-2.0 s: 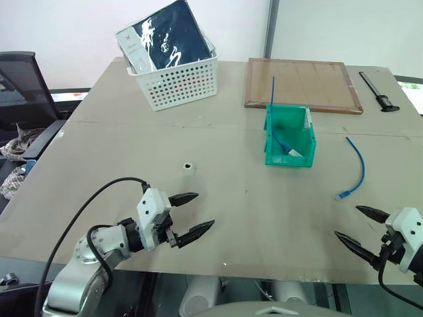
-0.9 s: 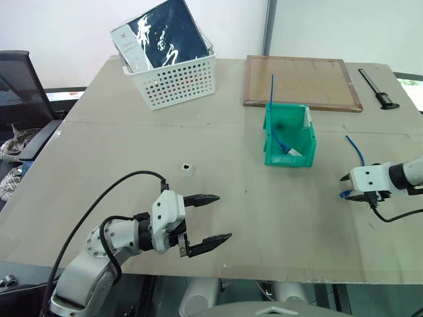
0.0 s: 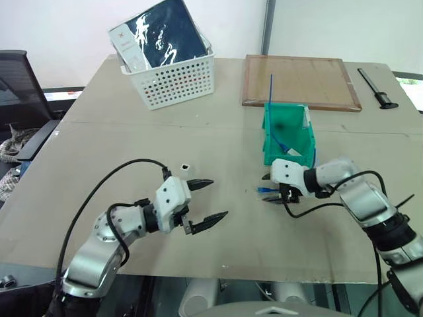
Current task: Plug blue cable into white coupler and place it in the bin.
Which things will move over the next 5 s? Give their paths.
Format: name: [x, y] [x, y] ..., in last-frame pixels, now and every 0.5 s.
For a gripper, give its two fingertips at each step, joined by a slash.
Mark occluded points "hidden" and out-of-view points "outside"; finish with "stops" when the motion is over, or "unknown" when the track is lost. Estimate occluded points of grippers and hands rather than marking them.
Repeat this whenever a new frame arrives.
blue ethernet cable: [300, 180] [300, 180] [312, 175] [323, 171] [325, 145] [325, 134] [327, 128] [325, 127] [319, 128] [320, 131] [321, 131]
white coupler: [186, 170] [188, 169] hidden hidden hidden hidden hidden hidden [185, 170] [183, 170] [195, 172]
left gripper: [214, 181]/[229, 211] [239, 174]/[247, 203] [255, 175]/[260, 194] [271, 177]/[272, 185] [272, 159]/[272, 166] [268, 154]/[270, 163] [266, 156]/[269, 167] [225, 158]/[234, 178] [169, 157]/[184, 177] [182, 158]/[190, 178] [200, 169]/[204, 178]
right gripper: [261, 178]/[262, 199] [321, 183]/[308, 216] [321, 192]/[302, 216] [321, 201]/[296, 215] [284, 164]/[279, 172] [271, 153]/[270, 158] [272, 155]/[270, 159] [269, 156]/[268, 160] [266, 159]/[265, 162] [267, 164]/[266, 166] [271, 167]/[269, 170]

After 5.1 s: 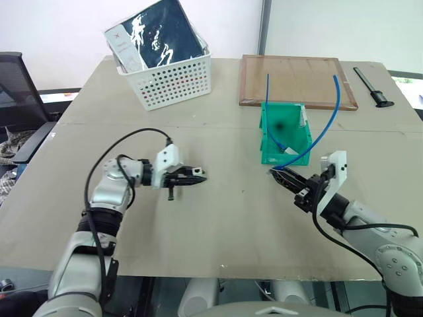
blue ethernet cable: [321, 131] [272, 125] [246, 129] [237, 136] [225, 144] [224, 144] [226, 145] [227, 144] [229, 141] [239, 112] [250, 83]
white coupler: [198, 173] [242, 182] [246, 186] [246, 186] [246, 187] [247, 188] [249, 188] [249, 188] [249, 188] [263, 161] [277, 135]
left gripper: [204, 171]/[207, 178] [247, 180]/[251, 188] [251, 184]/[254, 192] [251, 185]/[254, 192] [251, 186]/[254, 193] [250, 186]/[254, 193] [253, 186]/[256, 193] [253, 186]/[256, 193] [253, 186]/[256, 193] [268, 161]/[272, 167] [283, 135]/[287, 141]
right gripper: [272, 168]/[270, 170] [260, 175]/[256, 180] [250, 175]/[248, 181] [247, 178]/[246, 184] [246, 180]/[244, 186] [245, 177]/[243, 186] [247, 166]/[244, 184] [245, 175]/[244, 183] [246, 178]/[245, 183] [283, 172]/[272, 182] [321, 167]/[299, 180]

